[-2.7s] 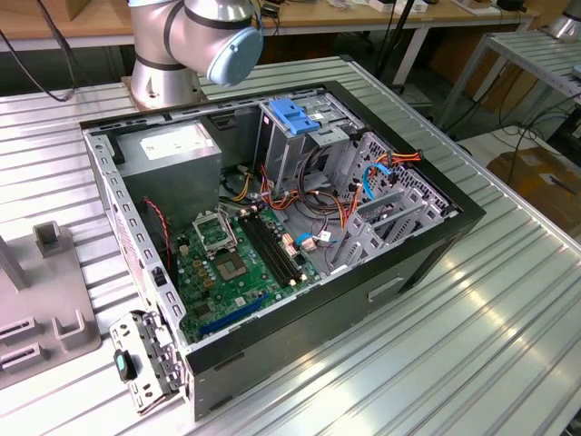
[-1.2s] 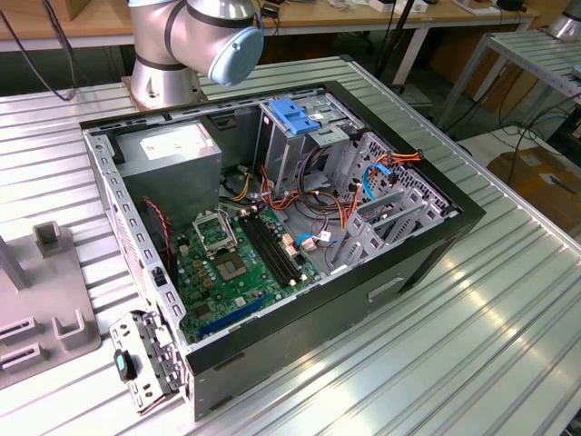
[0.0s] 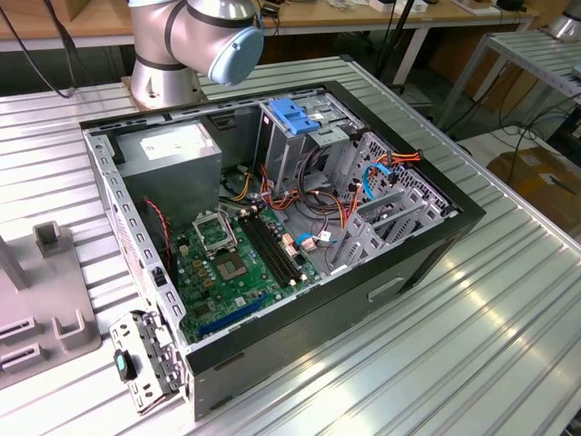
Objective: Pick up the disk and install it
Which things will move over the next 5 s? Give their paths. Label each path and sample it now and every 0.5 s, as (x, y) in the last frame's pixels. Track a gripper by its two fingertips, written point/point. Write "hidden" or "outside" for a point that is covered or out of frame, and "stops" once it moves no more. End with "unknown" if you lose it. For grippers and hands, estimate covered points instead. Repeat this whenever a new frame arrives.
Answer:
hard disk in blue caddy: hidden hidden hidden (3, 144) (5, 139) (9, 131) (11, 123) (13, 115) (15, 107) stops

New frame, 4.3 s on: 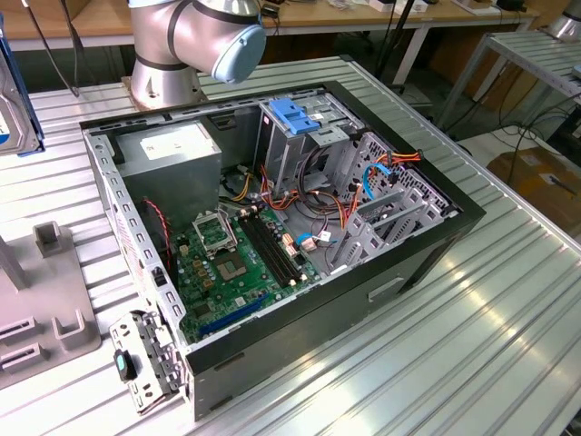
hard disk in blue caddy: (15, 105) (15, 105) (15, 104) (15, 103) (15, 102) (16, 98) (19, 89) (23, 84) (25, 82) (28, 80) (30, 79)

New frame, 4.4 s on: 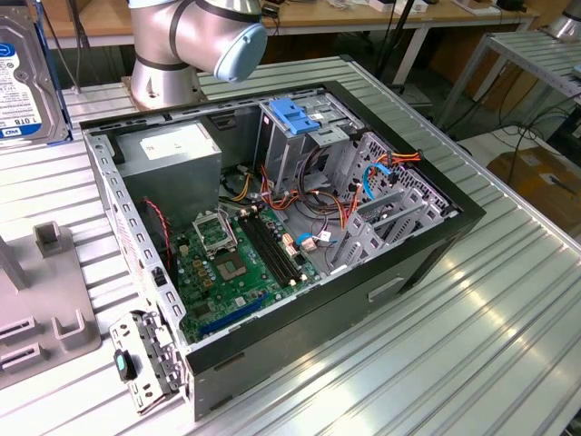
hard disk in blue caddy: (27, 80) (30, 79) (32, 78) (34, 77) (43, 75) (53, 73) (64, 72) (74, 70) (85, 68) (100, 66) (117, 64)
gripper: outside outside outside outside/(0, 44) (16, 28)/(19, 42) (32, 27)/(36, 41) (51, 26)/(56, 39) (65, 25)/(71, 38) (81, 24)/(87, 37) (103, 23)/(109, 35) (116, 22)/(123, 34)

